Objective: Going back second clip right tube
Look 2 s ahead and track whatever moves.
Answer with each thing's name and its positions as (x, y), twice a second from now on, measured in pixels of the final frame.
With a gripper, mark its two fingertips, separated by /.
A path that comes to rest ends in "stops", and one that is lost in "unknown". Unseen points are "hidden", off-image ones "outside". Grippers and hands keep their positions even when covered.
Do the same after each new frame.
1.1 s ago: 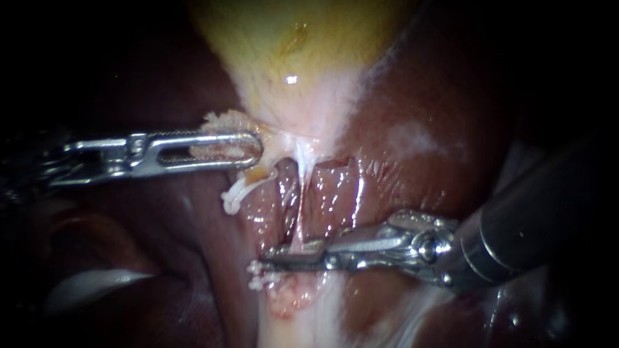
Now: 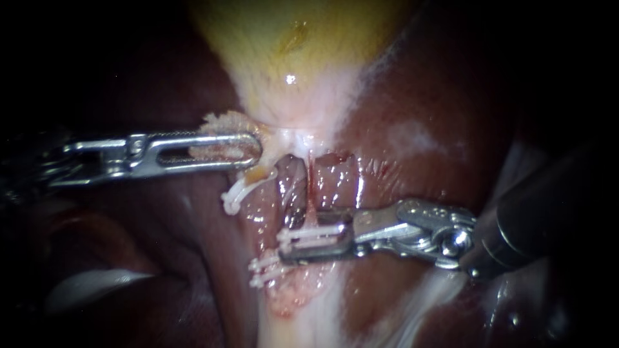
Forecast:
cut tube stump with white clip: (245, 158) (245, 159) (248, 160) (263, 168) (275, 169)
left gripper: (259, 145)/(261, 152) (259, 146)/(261, 153) (263, 148)/(264, 154) (279, 153)/(281, 160) (292, 152)/(295, 159)
right gripper: (293, 222)/(281, 255) (341, 190)/(333, 245) (371, 174)/(370, 233) (380, 172)/(379, 232) (381, 173)/(380, 233)

